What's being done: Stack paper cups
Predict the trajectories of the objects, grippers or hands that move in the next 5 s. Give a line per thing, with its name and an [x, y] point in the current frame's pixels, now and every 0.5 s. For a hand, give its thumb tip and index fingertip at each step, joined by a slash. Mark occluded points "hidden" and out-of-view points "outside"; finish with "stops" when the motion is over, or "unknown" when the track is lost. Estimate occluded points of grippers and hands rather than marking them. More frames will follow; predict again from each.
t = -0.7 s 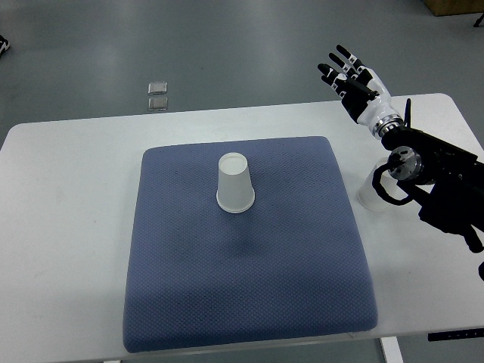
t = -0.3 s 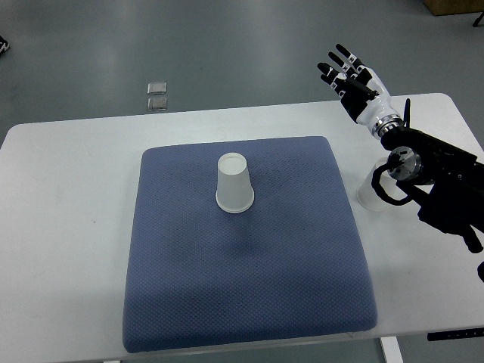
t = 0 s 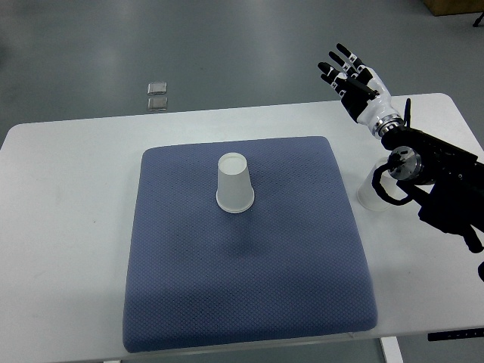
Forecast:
white and black robot hand: [319, 65]/[337, 45] [320, 60]/[339, 40] [327, 40]/[345, 13] [343, 63]/[342, 28] [361, 117]/[331, 75] [392, 163]/[353, 127] [397, 185]/[358, 152] [394, 191]/[357, 160] [388, 194]/[354, 166] [383, 194]/[355, 172] [377, 189]/[362, 179]

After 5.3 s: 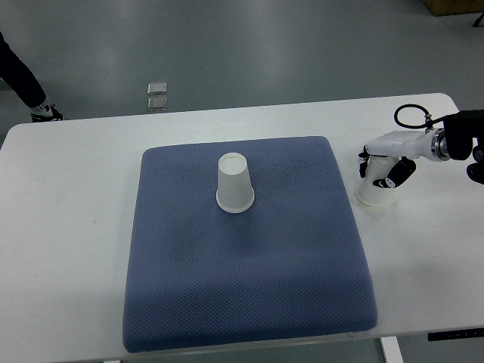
white paper cup: [378, 179] [349, 136] [291, 122] [229, 141] [225, 146] [231, 149] [233, 163] [234, 180] stops
white and black robot hand: [374, 183]/[362, 176] [344, 140]/[332, 134] [287, 125]/[273, 121] [225, 145]/[210, 142] [221, 150]/[206, 147] [227, 153]/[212, 151] [229, 159]/[206, 151] [234, 153]/[192, 130] [236, 118]/[197, 76] [235, 70]/[223, 11] [295, 46]/[311, 20]

